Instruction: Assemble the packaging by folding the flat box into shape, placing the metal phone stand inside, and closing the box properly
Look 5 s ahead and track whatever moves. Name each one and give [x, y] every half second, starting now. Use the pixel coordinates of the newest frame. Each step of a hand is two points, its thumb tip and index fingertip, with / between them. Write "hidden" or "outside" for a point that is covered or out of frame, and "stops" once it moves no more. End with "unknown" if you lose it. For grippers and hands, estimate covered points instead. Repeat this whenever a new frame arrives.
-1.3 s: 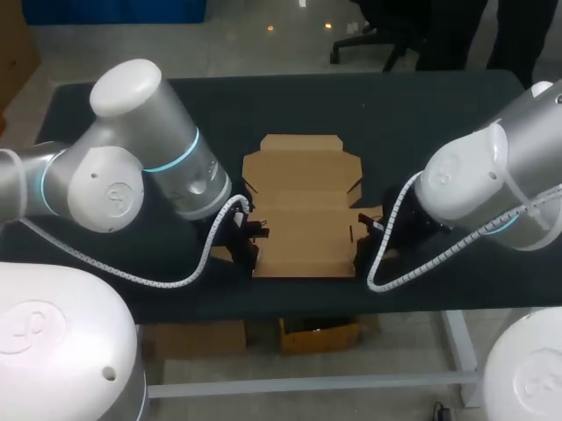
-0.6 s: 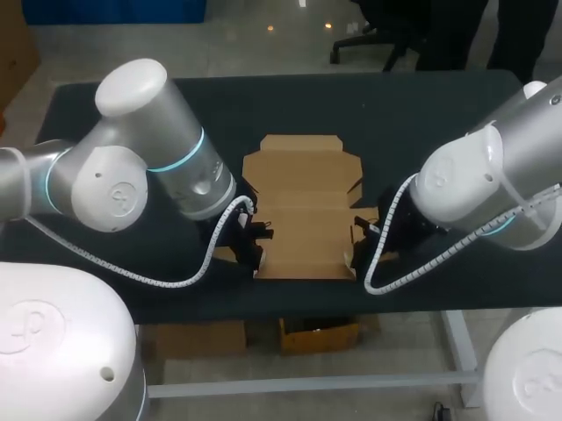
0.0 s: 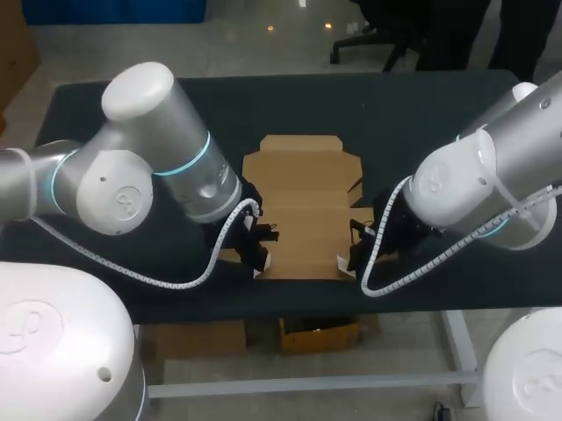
human hand: outside outside outside outside outside [407, 12]/[398, 20] [366, 26]/[359, 34] [313, 63]/[310, 72] [269, 175]/[252, 195] [361, 172]/[356, 194] [270, 110]/[263, 116]
robot's left gripper: [259, 262] [260, 265] [261, 266] [261, 272] [259, 272] [248, 263] [231, 256] [216, 249] [202, 237] [190, 233] [190, 233]
robot's right gripper: [355, 266] [353, 267] [350, 269] [350, 272] [351, 270] [366, 261] [392, 257] [412, 251] [430, 240] [445, 235] [446, 235]

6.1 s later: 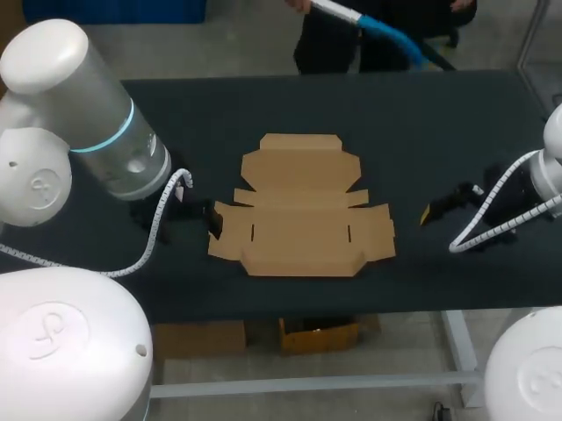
robot's left gripper: [190, 233] [189, 227] [185, 221] [175, 218] [174, 203] [173, 199] [172, 199] [174, 195] [183, 191] [191, 183] [194, 182]
robot's right gripper: [447, 235] [447, 235] [451, 227] [462, 224] [465, 207] [461, 201] [448, 196] [445, 195] [437, 191] [427, 191] [419, 196]

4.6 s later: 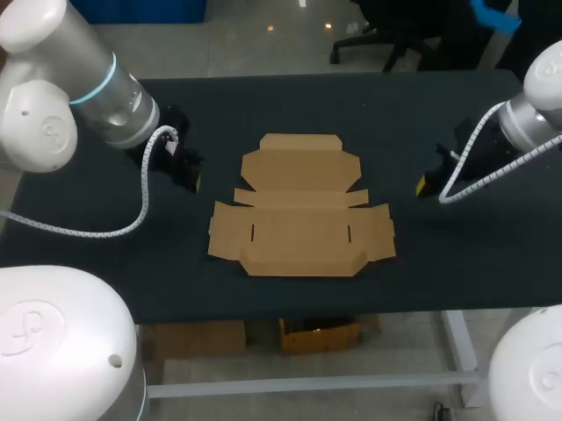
robot's left gripper: [192, 183] [195, 181] [199, 181] [202, 180] [210, 181] [217, 186] [222, 185] [224, 186] stops
robot's right gripper: [425, 192] [418, 198] [416, 202] [409, 200] [401, 198] [396, 198] [394, 199] [390, 201] [387, 201] [389, 195] [387, 196]

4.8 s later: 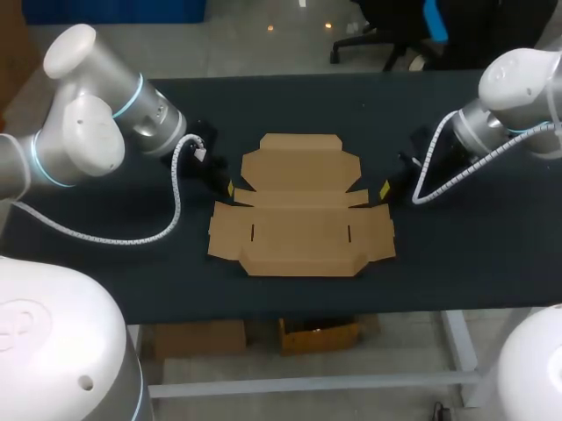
robot's right gripper: [389, 195] [385, 198] [379, 197] [377, 199] [376, 198] [374, 198] stops

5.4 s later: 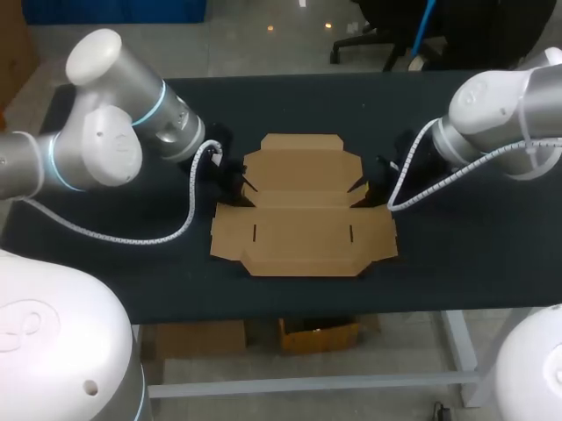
robot's left gripper: [238, 190] [244, 191] [248, 190] [254, 191] [257, 192] [260, 193] [260, 192] [263, 194] [264, 197] [264, 196] [259, 190]
robot's right gripper: [370, 196] [366, 196] [364, 196] [360, 194] [356, 193] [352, 193] [348, 195] [346, 197] [345, 199] [345, 198] [355, 192]

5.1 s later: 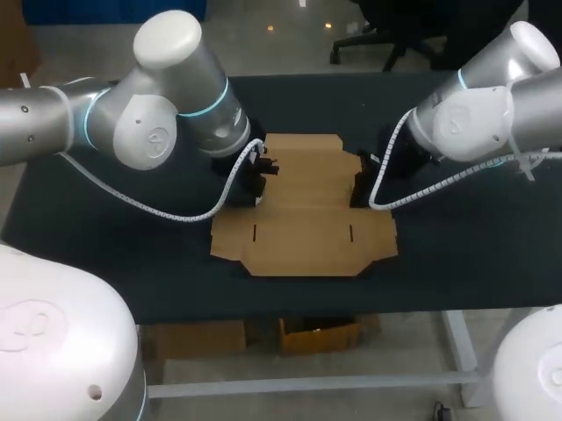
robot's left gripper: [257, 189] [243, 181] [232, 173] [226, 166] [220, 159] [206, 147] [207, 145] [209, 138] [213, 133] [211, 130] [208, 129]
robot's right gripper: [359, 192] [377, 189] [391, 181] [395, 174] [397, 167] [398, 163] [399, 162] [386, 164] [379, 166] [372, 165] [367, 167]

